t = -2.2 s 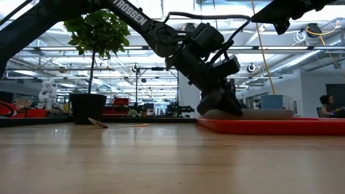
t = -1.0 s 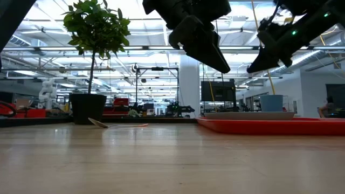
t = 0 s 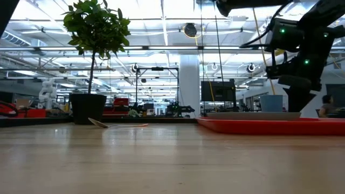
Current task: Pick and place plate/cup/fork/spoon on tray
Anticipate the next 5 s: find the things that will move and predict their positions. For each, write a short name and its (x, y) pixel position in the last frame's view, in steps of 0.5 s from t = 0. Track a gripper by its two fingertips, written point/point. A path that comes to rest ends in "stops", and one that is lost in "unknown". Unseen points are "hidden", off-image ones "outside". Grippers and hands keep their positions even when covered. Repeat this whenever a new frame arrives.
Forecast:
beige plate: (254, 116) (259, 116) stops
robot's left gripper: outside outside outside outside outside outside outside (341, 14)/outside (344, 33)/outside outside outside
robot's right gripper: (291, 115)/(291, 115) (296, 114)/(296, 114) (275, 114)/(275, 114) (283, 121)/(283, 121) (279, 118)/(279, 118) (269, 103)/(269, 103) (254, 63)/(254, 63) (268, 33)/(268, 33) outside outside outside

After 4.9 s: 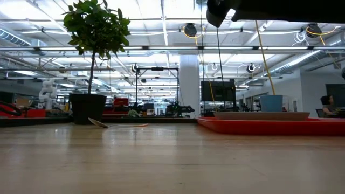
orange-handled fork: hidden hidden (318, 63) (271, 47) (255, 48) (257, 46) (257, 45) (258, 41) (262, 38) (271, 49) (271, 83)
robot's left gripper: outside outside outside outside (239, 26)/(254, 20) (257, 47)/(268, 43) (258, 52)/(264, 50) (260, 51)/(261, 51) (269, 42)/(270, 41) (280, 50)/(281, 49) (277, 86)/(278, 86)
robot's right gripper: outside outside outside (285, 52)/(285, 52) (275, 51)/(274, 51) (272, 51)/(272, 52) (270, 47)/(270, 48) (273, 45)/(271, 45) outside outside outside

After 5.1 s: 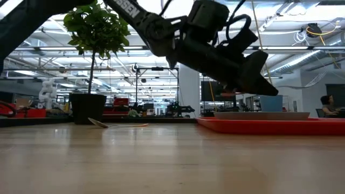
orange-handled fork: (271, 88) (271, 108) (270, 113) (269, 118) (268, 123) (268, 123) (269, 123) (270, 123) (271, 123) (276, 123) (282, 123)
robot's left gripper: (275, 90)/(277, 90) (273, 112)/(275, 112) (268, 116)/(270, 117) (262, 92)/(265, 93) (204, 17)/(205, 13) (188, 4)/(189, 1) (190, 4)/(190, 1) (192, 1)/outside (192, 2)/outside (189, 5)/(189, 3) (189, 5)/(190, 3)
robot's right gripper: outside outside outside outside (282, 62)/(279, 63) (288, 109)/(288, 109) (292, 124)/(292, 124) (296, 128)/(296, 128) (300, 129)/(300, 129) (309, 130)/(309, 130) (318, 131)/(318, 131)

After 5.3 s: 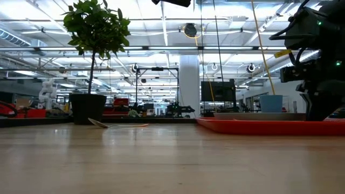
orange-handled fork: (285, 123) (288, 123) (291, 122) (293, 122) (298, 122) stops
robot's left gripper: (189, 5)/(190, 3) (190, 5)/(190, 3) (190, 4)/(190, 2) (191, 3)/(191, 1) (191, 3)/(191, 0) (191, 3)/(192, 0) (191, 3)/(192, 0) (191, 3)/(192, 0) (191, 3)/(192, 0) outside outside
robot's right gripper: (318, 131)/(318, 131) (312, 125)/(312, 125) (311, 120)/(311, 120) (333, 115)/(333, 115) (336, 113)/(336, 113) (317, 113)/(317, 113) (297, 112)/(297, 112) (295, 120)/(295, 120) (295, 120)/(295, 120) (297, 121)/(297, 121) (294, 120)/(294, 120)

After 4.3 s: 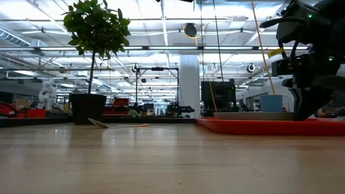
robot's right gripper: (297, 121)/(297, 121) (296, 120)/(296, 120) (295, 122)/(295, 122) (295, 124)/(295, 124) (297, 125)/(297, 125) (298, 126)/(298, 126) (295, 117)/(295, 117) (287, 114)/(287, 114) (284, 130)/(284, 130) (279, 128)/(279, 128) (278, 128)/(278, 128)

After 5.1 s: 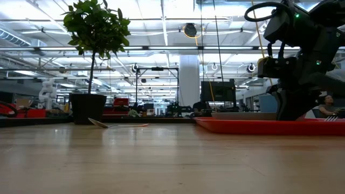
robot's left gripper: outside outside outside outside (189, 33)/(190, 33) (183, 89)/(183, 89) (192, 110)/(192, 111) (203, 115)/(204, 116) (218, 114)/(219, 115) (201, 94)/(201, 95) (199, 116)/(198, 117)
robot's right gripper: (277, 128)/(277, 128) (273, 126)/(273, 126) (276, 123)/(276, 123) (292, 102)/(292, 102) (316, 98)/(316, 98) (319, 97)/(319, 97) (316, 88)/(316, 88) (306, 74)/(306, 74) (303, 74)/(303, 74) stops

